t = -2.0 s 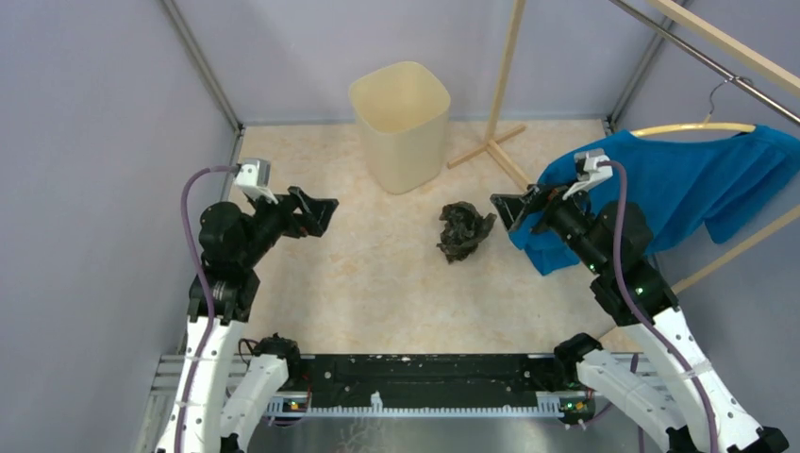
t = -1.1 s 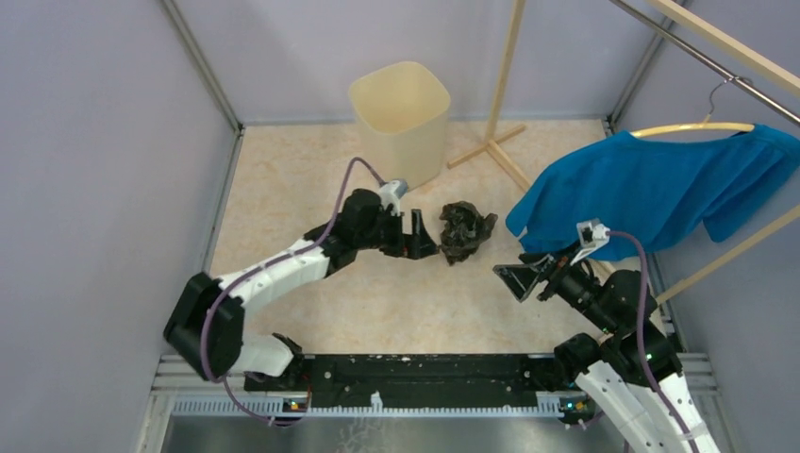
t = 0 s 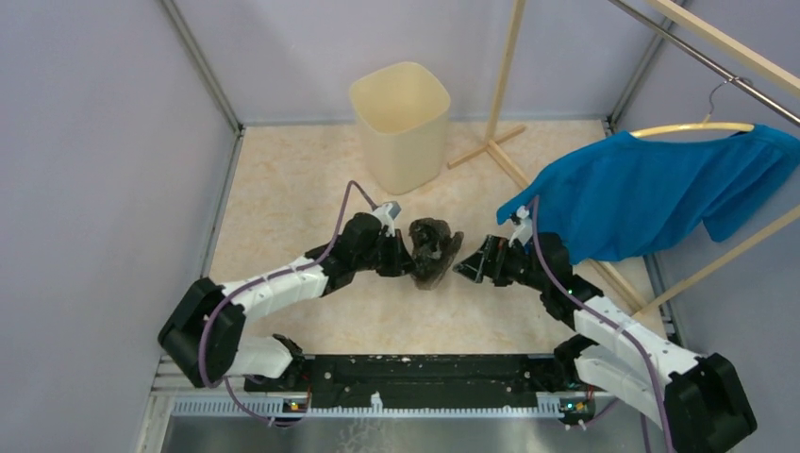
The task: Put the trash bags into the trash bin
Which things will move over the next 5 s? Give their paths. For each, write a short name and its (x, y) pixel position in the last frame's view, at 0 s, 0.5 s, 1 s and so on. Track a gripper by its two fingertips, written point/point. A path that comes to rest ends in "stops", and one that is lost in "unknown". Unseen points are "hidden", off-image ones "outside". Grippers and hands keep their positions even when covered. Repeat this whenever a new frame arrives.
dark plastic trash bag: (432, 250) (418, 270) (419, 274) (426, 273) (432, 265) (442, 259) (436, 268) (428, 267) (415, 271) (407, 273) (406, 270)
robot's left gripper: (419, 267)/(419, 267) (405, 293)/(405, 293) (404, 299)/(404, 299) (397, 291)/(412, 289) (392, 270)/(418, 271) (385, 260)/(410, 267) (421, 278)/(442, 289) (401, 262)/(401, 262) (380, 260)/(380, 260) stops
robot's right gripper: (454, 266)/(475, 268) (433, 270)/(452, 271) (435, 268)/(446, 269) (449, 277)/(449, 277) (443, 250)/(443, 250) (440, 237)/(441, 237) (435, 243)/(435, 243) (434, 245)/(437, 245) (437, 259)/(458, 251) (445, 299)/(460, 287) (438, 286)/(450, 276)

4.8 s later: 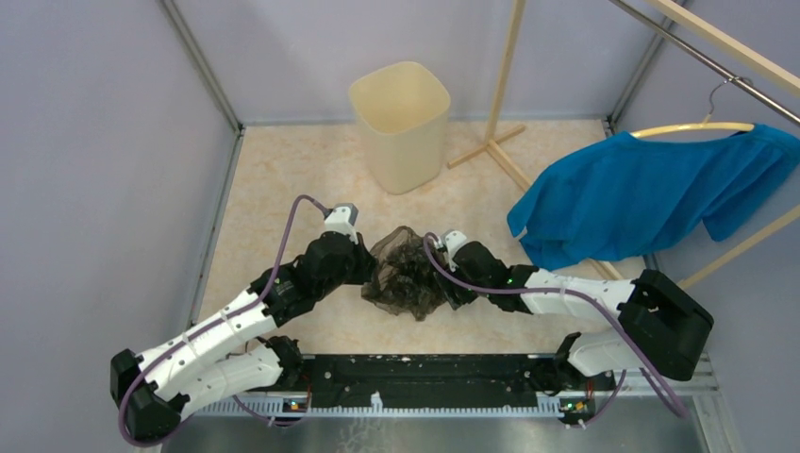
dark plastic trash bag: (406, 273) (405, 264) (401, 255) (407, 259) (410, 269) (409, 272) (423, 263) stops
robot's left gripper: (376, 261)/(376, 261) (368, 256)/(368, 256) (331, 243)/(331, 243) (355, 245)/(355, 245) (369, 239)/(369, 239) (369, 237)/(369, 237) (355, 233)/(390, 236) (367, 269)/(392, 268) (386, 266)/(405, 266) (371, 267)/(394, 263) (393, 266)/(407, 266)
robot's right gripper: (444, 294)/(460, 282) (448, 273)/(448, 273) (483, 257)/(483, 257) (465, 251)/(472, 248) (429, 254)/(455, 231) (407, 234)/(410, 232) (464, 226)/(464, 226) (474, 240)/(474, 240) stops

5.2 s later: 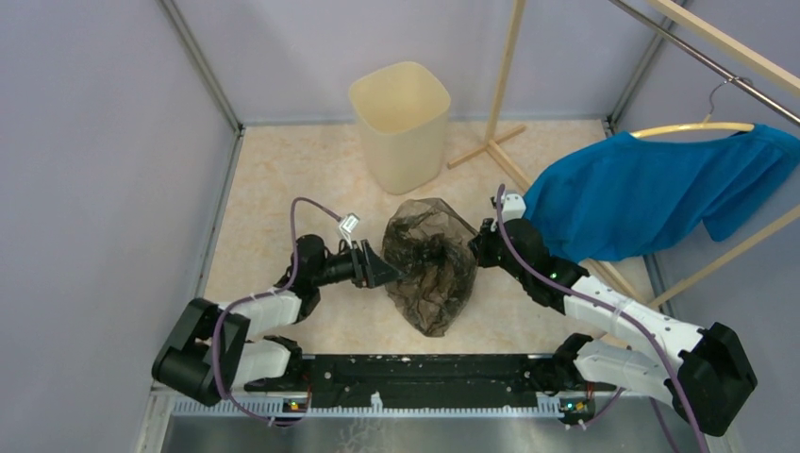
dark plastic trash bag: (429, 264) (428, 264) (421, 264) (386, 136) (406, 253) (399, 184) (407, 161) (407, 185) (411, 182) (394, 204) (394, 249)
robot's left gripper: (394, 271)/(404, 272) (392, 274)/(398, 273) (381, 259)/(381, 259) (291, 147)/(291, 147) (357, 280)/(357, 280) (316, 183)/(316, 183) (313, 217)/(313, 217) (302, 228)/(302, 228) (351, 192)/(351, 192) (417, 212)/(417, 212) (419, 209)/(419, 209)
robot's right gripper: (470, 242)/(470, 242) (467, 243)/(468, 243) (465, 254)/(465, 254) (478, 139)/(478, 139) (459, 286)/(459, 286) (492, 184)/(492, 184) (474, 229)/(474, 229) (479, 253)/(479, 253) (464, 206)/(464, 206) (403, 208)/(404, 208) (401, 215)/(408, 205)

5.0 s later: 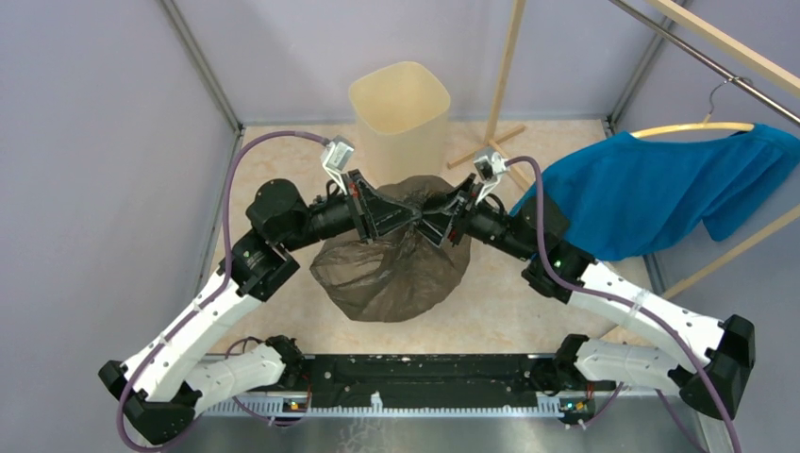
dark plastic trash bag: (395, 253) (416, 279) (415, 274) (410, 272) (406, 270) (408, 269) (429, 259) (464, 248) (485, 244) stops
cream trash bin: (401, 126) (401, 126) (401, 126) (401, 126) (401, 126) (401, 126) (401, 126) (401, 126) (401, 126) (396, 143) (387, 174)
robot's left gripper: (419, 208)/(419, 208) (418, 202)/(418, 202) (416, 211)/(416, 211) (420, 216)/(420, 216) (419, 215)/(419, 215) (419, 218)/(419, 218) (382, 212)/(411, 215) (349, 177)/(382, 167) (345, 119)/(376, 104) (350, 121)/(359, 118) (346, 135)/(346, 135)
robot's right gripper: (402, 217)/(410, 206) (405, 236)/(413, 216) (423, 253)/(444, 238) (414, 284)/(445, 268) (410, 257)/(439, 250) (398, 268)/(428, 260) (454, 250)/(455, 250) (501, 243)/(501, 243) (500, 244)/(500, 244) (506, 242)/(506, 242) (508, 241)/(508, 241)

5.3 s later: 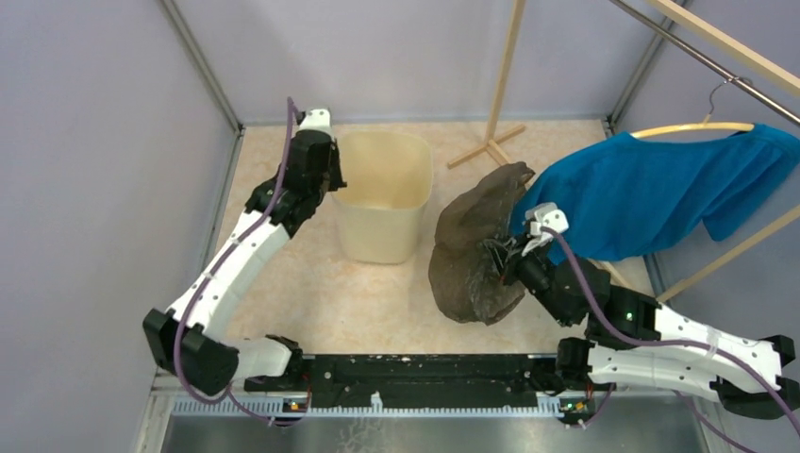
dark plastic trash bag: (480, 247) (447, 244) (353, 226) (378, 195) (396, 194) (396, 194) (381, 190) (387, 184) (409, 183) (408, 198) (398, 202)
cream trash bin: (381, 195) hidden (390, 238) stops
robot's left gripper: (333, 168)/(333, 168) (342, 210)/(342, 210) (337, 212)/(337, 212) (345, 207)/(346, 207) (322, 207)/(350, 205) (282, 203)/(318, 207) (313, 228)/(340, 253) (324, 208)/(350, 228) (388, 210)/(400, 216) (334, 216)/(366, 236) (300, 122)/(346, 121)
robot's right gripper: (486, 236)/(486, 236) (458, 145)/(458, 145) (351, 132)/(352, 132) (387, 107)/(387, 107) (418, 139)/(419, 138) (401, 145)/(401, 145) (358, 139)/(358, 139) (391, 138)/(391, 138) (404, 149)/(404, 148) (385, 212)/(385, 211) (394, 243)/(394, 243)

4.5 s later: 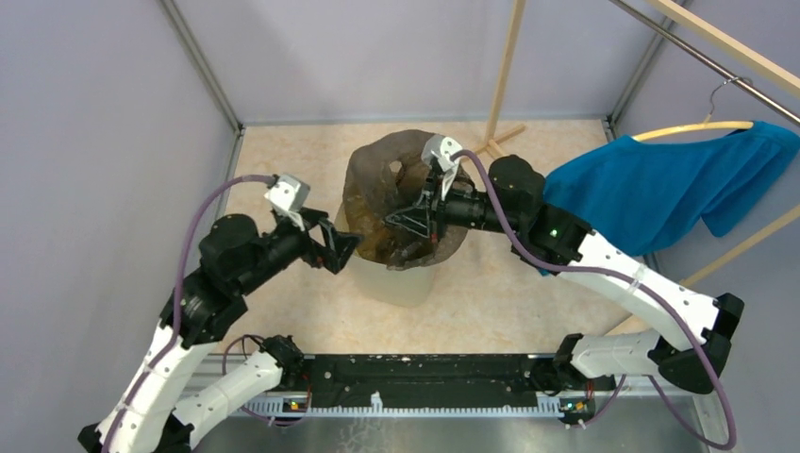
dark plastic trash bag: (408, 199) (397, 203) (394, 211) (390, 220) (392, 219) (396, 218) (402, 219) (395, 221) (397, 227) (406, 227) (418, 224)
cream trash bin: (390, 238) (390, 238) (390, 238) (390, 238) (390, 238) (390, 238) (390, 238) (392, 238) (391, 238) (404, 235) (417, 234)
robot's left gripper: (329, 214)/(362, 233) (307, 115)/(353, 115) (429, 132)/(447, 147) (396, 183)/(415, 193) (379, 168)/(411, 177) (345, 175)/(370, 183) (372, 212)/(392, 219) (319, 197)/(356, 207) (320, 234)/(354, 239) (353, 241)/(379, 248) (357, 242)/(384, 245)
robot's right gripper: (386, 214)/(386, 214) (394, 244)/(394, 244) (387, 257)/(387, 256) (386, 240)/(386, 239) (400, 213)/(400, 213) (410, 214)/(410, 214) (395, 207)/(395, 207) (372, 218)/(372, 218) (368, 230)/(368, 230) (373, 227)/(373, 227) (385, 221)/(385, 221)

